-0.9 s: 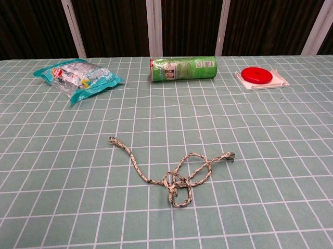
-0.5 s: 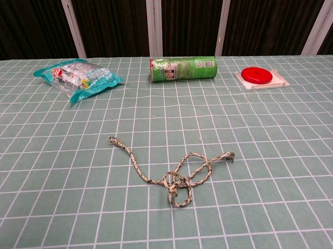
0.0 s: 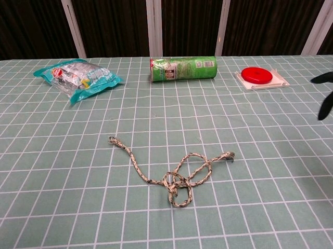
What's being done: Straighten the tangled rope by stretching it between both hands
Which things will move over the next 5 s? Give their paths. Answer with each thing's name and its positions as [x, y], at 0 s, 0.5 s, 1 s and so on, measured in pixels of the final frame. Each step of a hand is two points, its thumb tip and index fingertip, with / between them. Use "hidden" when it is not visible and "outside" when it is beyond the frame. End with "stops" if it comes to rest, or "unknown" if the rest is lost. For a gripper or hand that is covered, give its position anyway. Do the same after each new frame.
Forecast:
beige braided rope: [175, 175] [175, 175] [175, 175] [175, 175] [175, 175] [175, 175] [178, 173] [183, 170] [188, 167] [192, 164] [195, 163]
left robot hand: outside outside outside outside outside outside outside [97, 134]/[108, 118] [118, 150]/[127, 138] [135, 161]/[141, 153] [138, 161]/[139, 156]
right robot hand: [332, 143]/[320, 119] [249, 165]/[242, 148] [224, 168]/[221, 154] [213, 167]/[211, 157] [210, 167]/[208, 159] [210, 164]/[209, 159] [214, 156]/[214, 152] [222, 149]/[222, 145] [233, 143]/[232, 140] [239, 139]/[238, 135] [241, 137]/[240, 134]

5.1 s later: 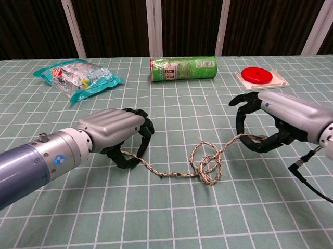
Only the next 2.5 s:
beige braided rope: [195, 163] [193, 149] [166, 114] [166, 123] [165, 140] [165, 141]
left robot hand: [138, 161]/[138, 157] [109, 134]/[109, 130] [12, 96]/[10, 93] outside [0, 142]/[2, 132] outside
right robot hand: [241, 137]/[240, 134] [265, 126]/[264, 122] [328, 109]/[328, 105] outside outside outside

